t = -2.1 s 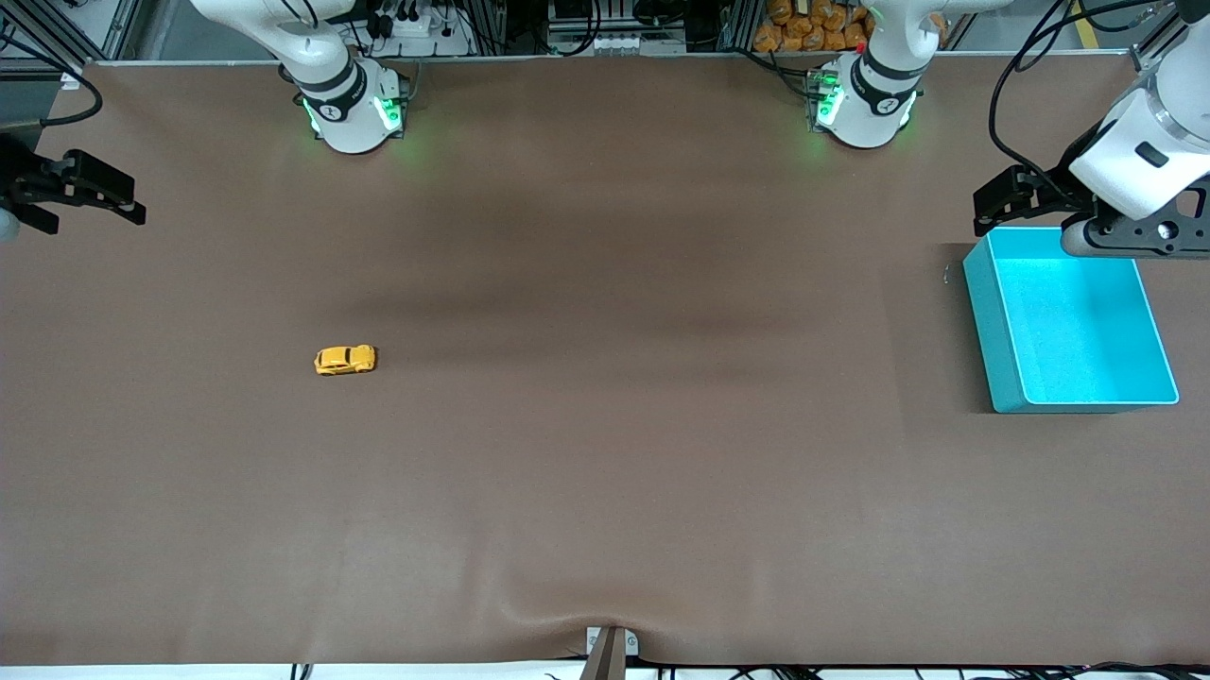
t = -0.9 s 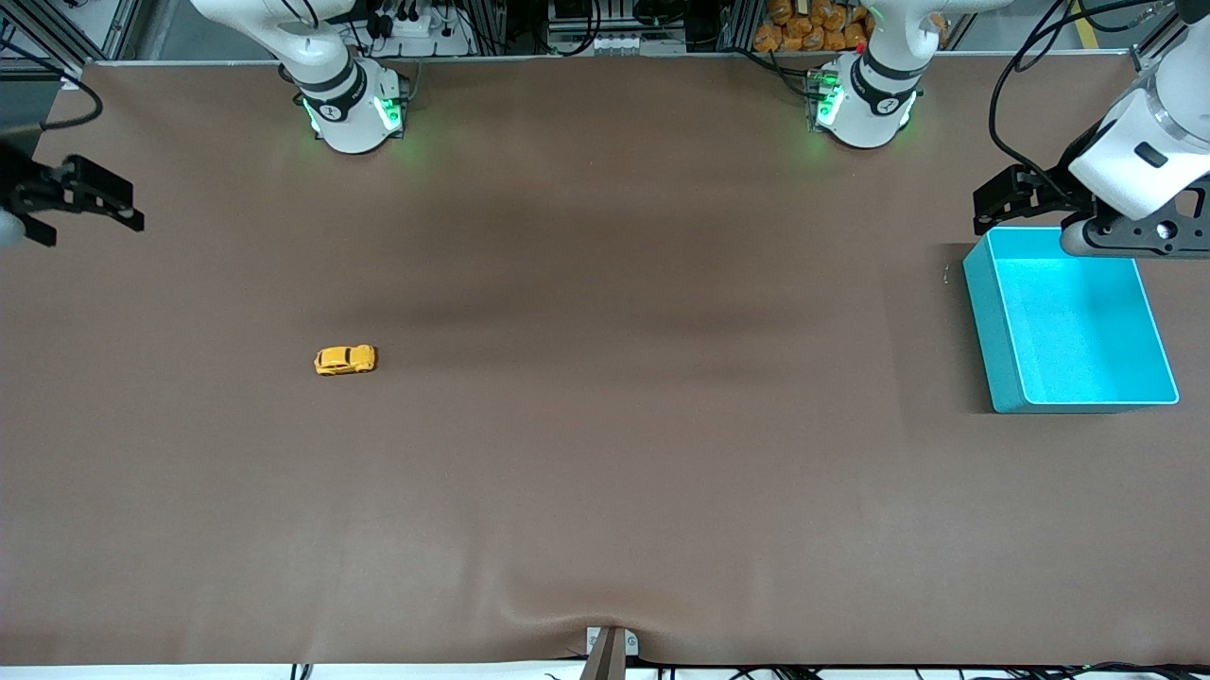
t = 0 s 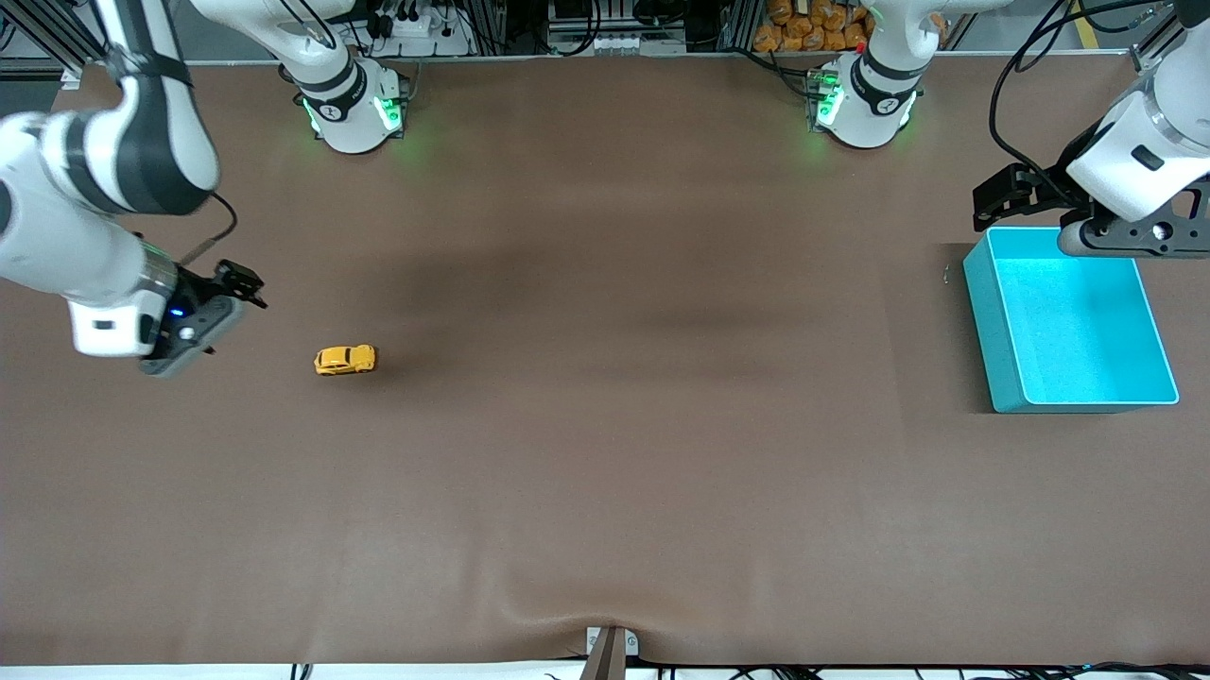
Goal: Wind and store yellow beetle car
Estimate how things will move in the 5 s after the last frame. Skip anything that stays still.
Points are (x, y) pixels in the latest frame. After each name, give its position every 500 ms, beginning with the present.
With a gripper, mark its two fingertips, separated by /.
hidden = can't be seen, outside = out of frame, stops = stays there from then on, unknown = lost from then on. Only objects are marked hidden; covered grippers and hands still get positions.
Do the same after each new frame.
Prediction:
yellow beetle toy car: (346, 359) (346, 359) (346, 359) (346, 359) (346, 359) (346, 359) (344, 359) (342, 359) (335, 359) (319, 359) (301, 360)
robot's right gripper: (209, 345)/(258, 304) (282, 367)/(309, 318) (321, 376)/(331, 327) (338, 373)/(344, 329) (344, 374)/(350, 335) (344, 372)/(349, 337) (344, 369)/(347, 346) (342, 369)/(345, 347) (336, 369)/(339, 347) (316, 370)/(320, 348) (298, 370)/(303, 348)

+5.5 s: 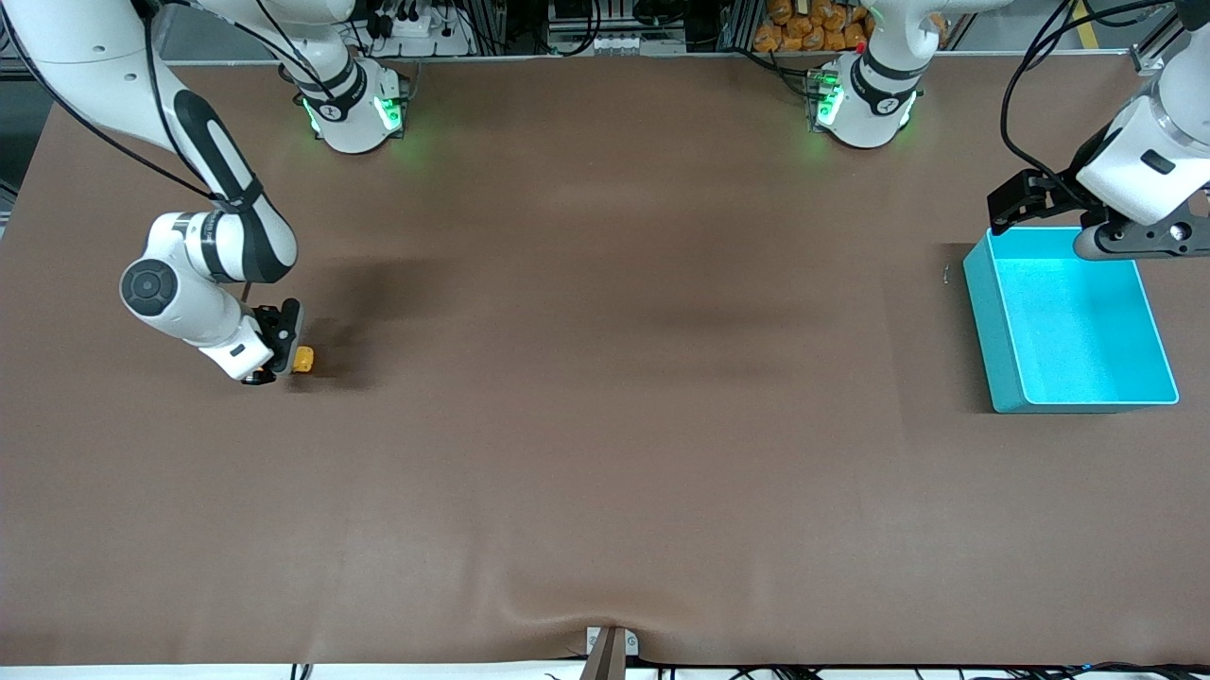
yellow beetle toy car: (284, 361) (269, 361) (255, 361) (313, 359) (509, 340) (738, 316) (897, 299) (922, 294) (938, 291) stops
robot's left gripper: (997, 228)/(1079, 225) (997, 228)/(1079, 225) (998, 228)/(1080, 225) (998, 228)/(1080, 225) (998, 228)/(1080, 225) (997, 229)/(1079, 226) (969, 252)/(1042, 243) (937, 291)/(992, 259) (922, 309)/(952, 262) (923, 316)/(935, 267) (947, 319)/(950, 270)
robot's right gripper: (282, 370)/(287, 348) (265, 371)/(269, 349) (252, 372)/(257, 350) (250, 385)/(257, 351) (230, 390)/(239, 353) (206, 393)/(216, 354) (174, 400)/(189, 359) (118, 392)/(149, 348) (113, 381)/(160, 328) (114, 344)/(170, 301) (98, 304)/(166, 274)

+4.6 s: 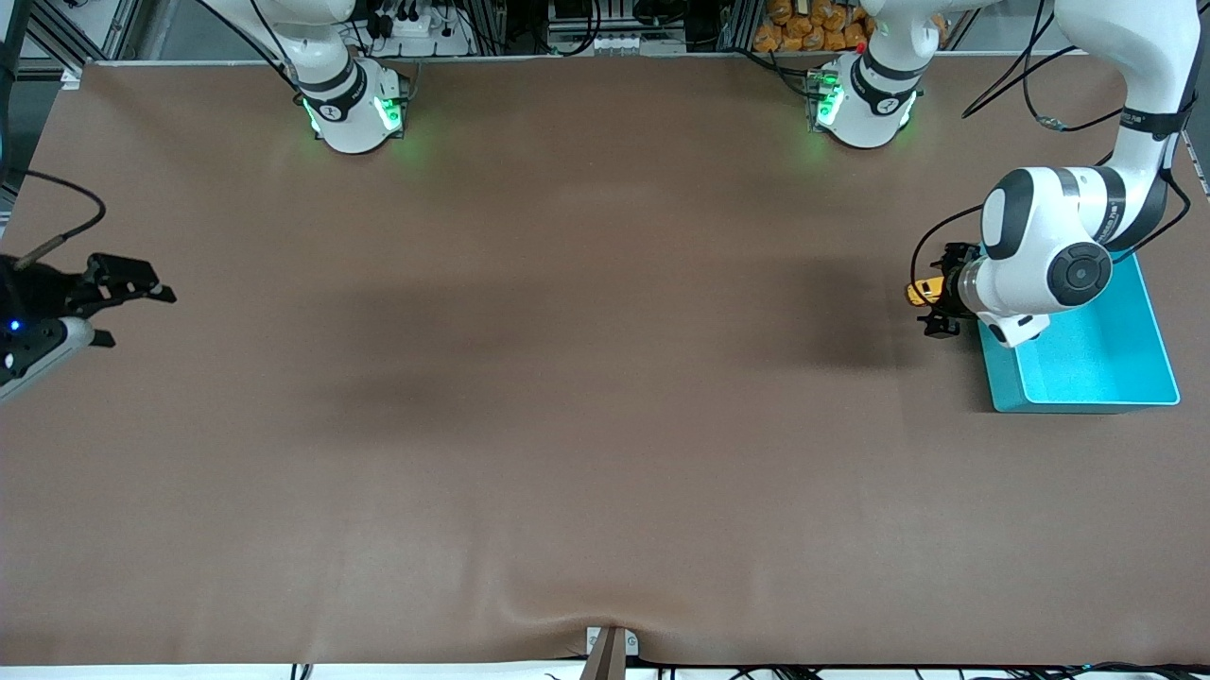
yellow beetle toy car: (938, 291) (938, 291) (938, 291) (939, 292) (941, 294) (943, 296) (934, 307) (952, 307) (1007, 300) (1085, 298) (1100, 311)
robot's left gripper: (925, 317)/(936, 268) (948, 317)/(950, 269) (943, 315)/(944, 268) (942, 311)/(944, 265) (939, 307)/(941, 267) (944, 303)/(943, 280) (939, 321)/(937, 298) (948, 321)/(948, 296) (1000, 317)/(1009, 292) (1089, 300)/(1114, 284) (1090, 313)/(1117, 304)
robot's right gripper: (115, 335)/(171, 294) (92, 302)/(162, 275) (74, 294)/(149, 280) (69, 277)/(145, 269) (69, 261)/(144, 258) (70, 257)/(148, 252) (63, 260)/(143, 250) (52, 262)/(134, 247) stops

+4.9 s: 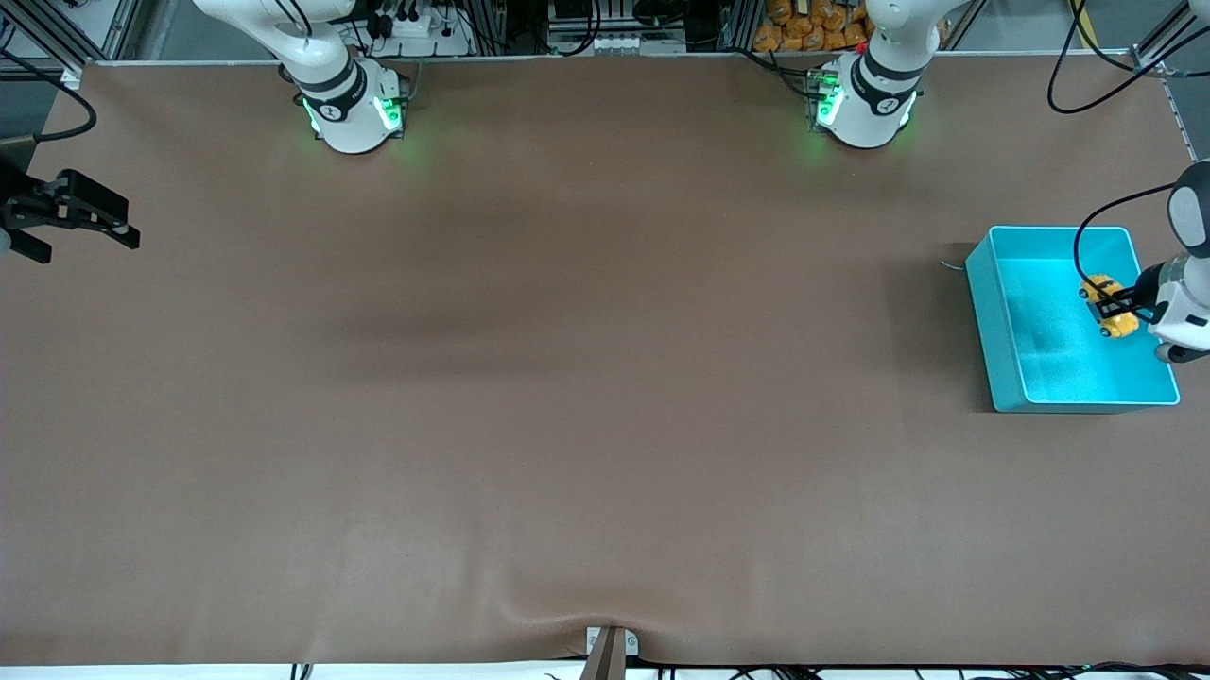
yellow beetle toy car: (1110, 308) (1072, 320) (1056, 324) (1054, 325) (1048, 328) stops
robot's left gripper: (1097, 308)/(1124, 298) (1060, 321)/(1086, 313) (1045, 325)/(1070, 318) (1045, 326)/(1070, 320) (1041, 327)/(1067, 320) (1043, 336)/(1094, 323) (1086, 336)/(1146, 317) (1095, 299)/(1165, 278) (1032, 261)/(1102, 226) (971, 242)/(1049, 229) (992, 226)/(1074, 225)

